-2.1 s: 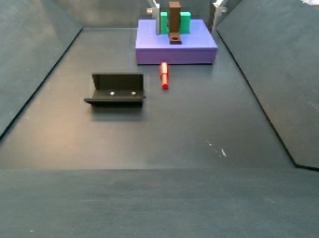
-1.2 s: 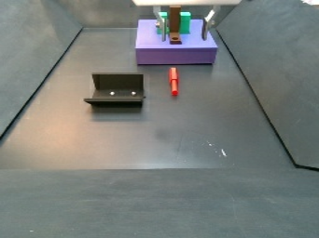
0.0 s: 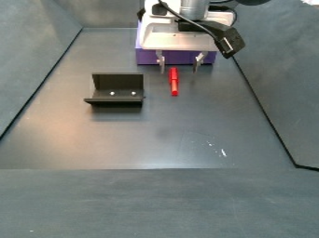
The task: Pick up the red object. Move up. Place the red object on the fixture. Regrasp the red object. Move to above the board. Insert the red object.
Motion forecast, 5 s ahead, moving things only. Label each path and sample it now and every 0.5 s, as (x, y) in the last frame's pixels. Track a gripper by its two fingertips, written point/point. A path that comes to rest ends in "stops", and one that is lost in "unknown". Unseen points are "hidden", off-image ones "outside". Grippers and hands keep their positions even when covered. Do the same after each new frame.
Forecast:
red peg: (173, 81) (175, 81) (181, 83) (180, 81) (181, 78) (178, 68) (173, 61) (158, 57) (144, 54) (131, 52) (124, 57)
gripper: (162, 71)/(192, 72) (163, 76)/(192, 77) (170, 76)/(184, 76) (170, 74)/(183, 75) (171, 74)/(184, 74) (170, 58)/(184, 59) (163, 55)/(177, 56) (147, 46)/(162, 47) (130, 36)/(146, 37) (120, 38)/(137, 38) (114, 41)/(130, 40)

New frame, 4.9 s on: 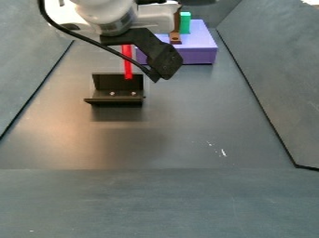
red peg: (127, 56) (114, 62) (112, 68) (113, 76) stops
gripper: (116, 40)/(132, 40) (106, 48)/(121, 49) (104, 54)/(120, 55) (105, 64)/(120, 65) (95, 64)/(130, 65) (87, 39)/(125, 42) (85, 36)/(122, 38) (76, 33)/(115, 35) (71, 36)/(111, 39) (79, 43)/(120, 45) (90, 52)/(128, 55)

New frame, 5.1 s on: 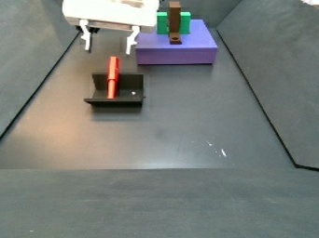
red peg: (113, 77) (113, 77) (113, 77) (113, 77) (113, 77) (113, 77) (109, 75) (106, 74) (97, 36) hidden hidden
gripper: (88, 51)/(126, 55) (89, 55)/(126, 59) (89, 63)/(126, 66) (92, 69)/(128, 72) (94, 72)/(129, 75) (105, 72)/(121, 73) (101, 71)/(117, 73) (97, 69)/(114, 70) (87, 28)/(106, 30) outside outside

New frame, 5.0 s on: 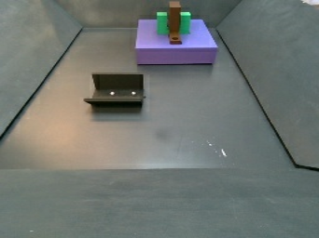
red peg: hidden hidden hidden hidden hidden hidden (173, 2) (174, 11) (173, 16) (174, 17) (178, 18)
gripper: outside outside outside outside outside outside outside (169, 6)/(183, 6) (164, 13)/(177, 14) (165, 11)/(178, 12) (170, 13)/(184, 13)

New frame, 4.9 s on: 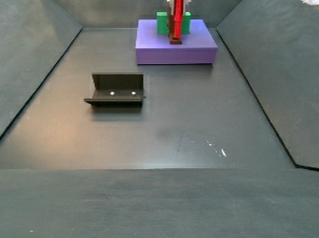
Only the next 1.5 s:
red peg: (178, 18) (176, 19) (176, 25) (175, 28)
gripper: (170, 13)/(183, 13) (168, 14)/(182, 15) (169, 23)/(182, 24) (168, 27)/(181, 27)

